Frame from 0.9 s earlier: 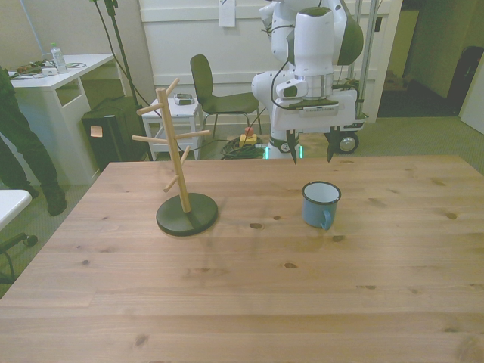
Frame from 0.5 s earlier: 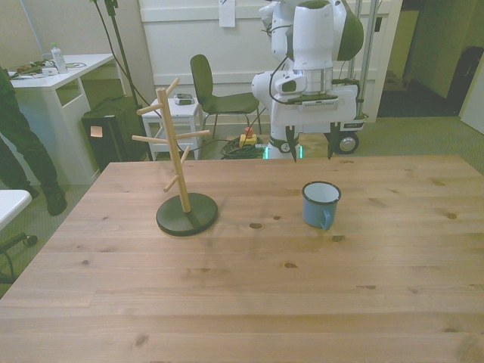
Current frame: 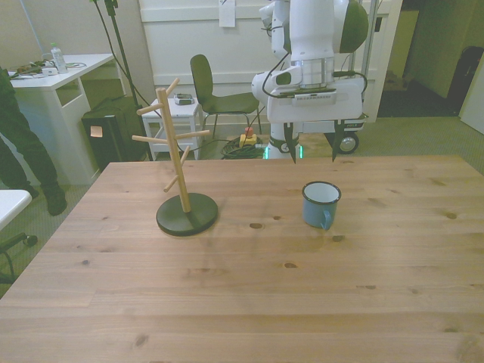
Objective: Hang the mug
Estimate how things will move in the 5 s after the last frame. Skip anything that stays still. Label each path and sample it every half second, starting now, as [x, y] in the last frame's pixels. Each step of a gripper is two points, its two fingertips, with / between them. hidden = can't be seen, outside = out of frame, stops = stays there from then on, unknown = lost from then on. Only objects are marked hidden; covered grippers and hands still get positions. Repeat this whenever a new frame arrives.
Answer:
blue enamel mug: [321, 205] [321, 205] [322, 205] [323, 206] [325, 207] [330, 209] [335, 212] [335, 212] [315, 187] [285, 161] [255, 145]
gripper: [301, 156]/[336, 154] [316, 174]/[352, 173] [326, 191]/[363, 191] [337, 202]/[374, 203] [342, 207]/[378, 209] [346, 207]/[376, 208] [355, 208]/[367, 208] [360, 210]/[362, 210] [334, 183]/[334, 183] [300, 147]/[300, 147] [264, 129]/[264, 129]

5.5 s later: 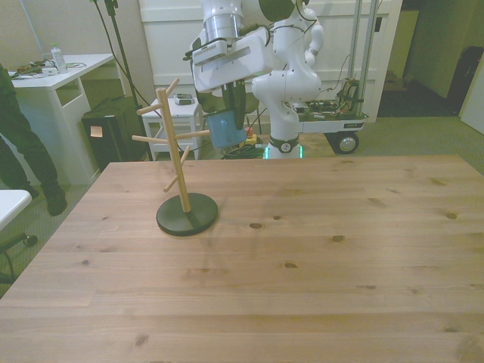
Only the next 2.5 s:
blue enamel mug: [225, 129] [213, 127] [200, 125] [191, 124] [199, 139] [203, 149]
gripper: [244, 124]/[244, 124] [229, 121]/[229, 121] [212, 118]/[212, 118] [207, 120]/[207, 120] [205, 119]/[206, 119] [208, 119]/[220, 116]

